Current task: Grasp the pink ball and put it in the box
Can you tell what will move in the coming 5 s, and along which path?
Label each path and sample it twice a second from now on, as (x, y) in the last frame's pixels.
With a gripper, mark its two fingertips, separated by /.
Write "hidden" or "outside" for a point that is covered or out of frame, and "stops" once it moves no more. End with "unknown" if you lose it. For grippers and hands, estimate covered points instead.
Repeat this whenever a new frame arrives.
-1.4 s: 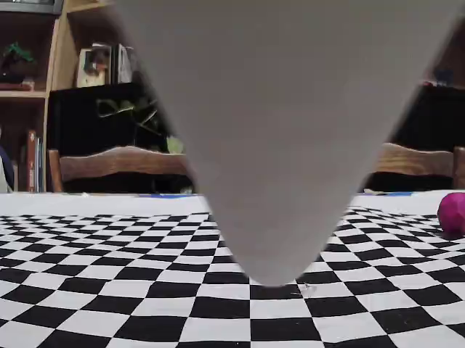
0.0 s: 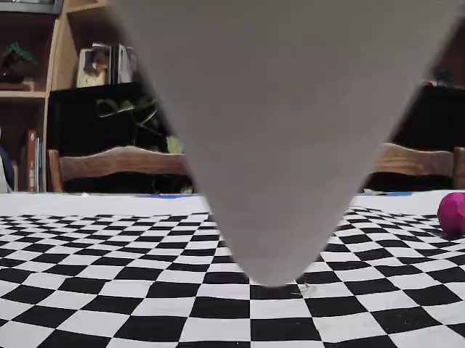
pink faceted ball: (457, 214) (457, 214) (457, 214) (456, 214) (454, 214) (452, 214) (450, 214) (450, 214) (421, 214) (384, 215) (347, 215)
white robot gripper: (267, 270)/(272, 282) (266, 234)/(270, 243) (264, 197)/(268, 204) outside outside outside outside outside outside outside outside

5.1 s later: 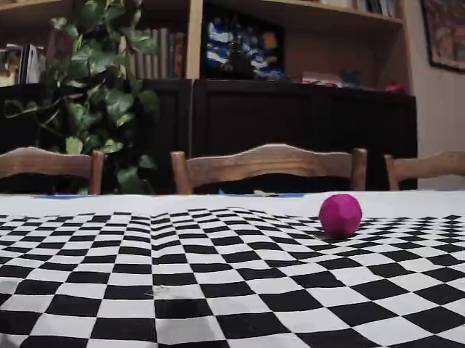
pink faceted ball: (340, 215) (290, 216) (269, 216) (255, 217) (245, 217) (240, 217) stops
white robot gripper: outside outside outside outside outside (111, 17)/(283, 23) (117, 31)/(282, 36) (126, 53)/(280, 58) (133, 74)/(278, 80) (141, 95)/(276, 102) (149, 115)/(274, 123)

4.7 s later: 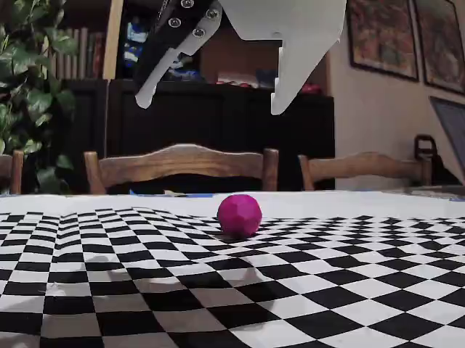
pink faceted ball: (240, 215) (240, 215) (240, 215) (239, 215) (238, 215) (233, 215) (229, 215) (226, 215) stops
white robot gripper: (144, 104)/(275, 111) (152, 123)/(273, 131) (158, 140)/(272, 147) (163, 155)/(271, 162) (167, 170)/(270, 177) (169, 182)/(269, 189) (171, 186)/(269, 192) (174, 190)/(268, 195) (176, 195)/(267, 200) (176, 202)/(267, 207) (177, 208)/(267, 215)

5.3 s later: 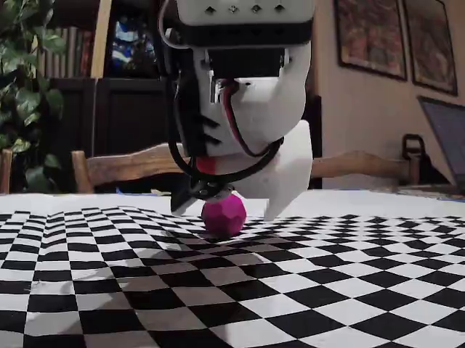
pink faceted ball: (224, 215) (224, 215) (224, 215) (235, 213) (244, 212) (244, 209) (244, 194) (243, 174) (243, 133) (243, 93) (242, 54)
white robot gripper: (178, 212)/(267, 219) (178, 212)/(267, 218) (178, 210)/(266, 216) (201, 211)/(268, 214) (219, 212)/(269, 213) (219, 210)/(269, 210) (218, 196)/(269, 197) (218, 177)/(269, 178) (216, 138)/(270, 138) (213, 99)/(271, 99) (211, 60)/(272, 60)

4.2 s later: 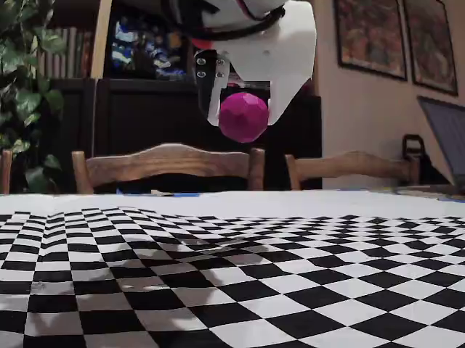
pink faceted ball: (243, 117) (242, 77) (242, 54) hidden hidden hidden hidden hidden hidden hidden hidden
white robot gripper: (215, 122)/(270, 123) (212, 83)/(271, 84) (211, 60)/(272, 60) outside outside outside outside outside outside outside outside

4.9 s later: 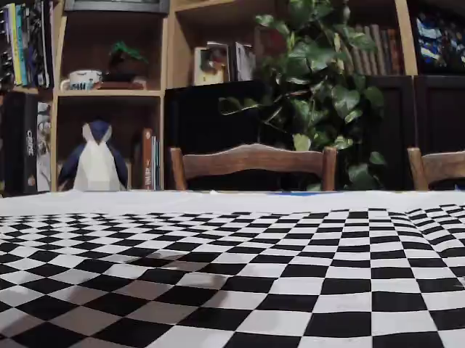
pink faceted ball: hidden hidden (240, 0) (240, 0) (241, 0) (241, 2) (241, 6) (241, 9) (241, 29) (242, 50) (242, 73)
white robot gripper: outside outside outside outside outside outside outside (199, 23)/(283, 22) (198, 42)/(284, 42) (196, 64)/(286, 63) (195, 86)/(288, 86)

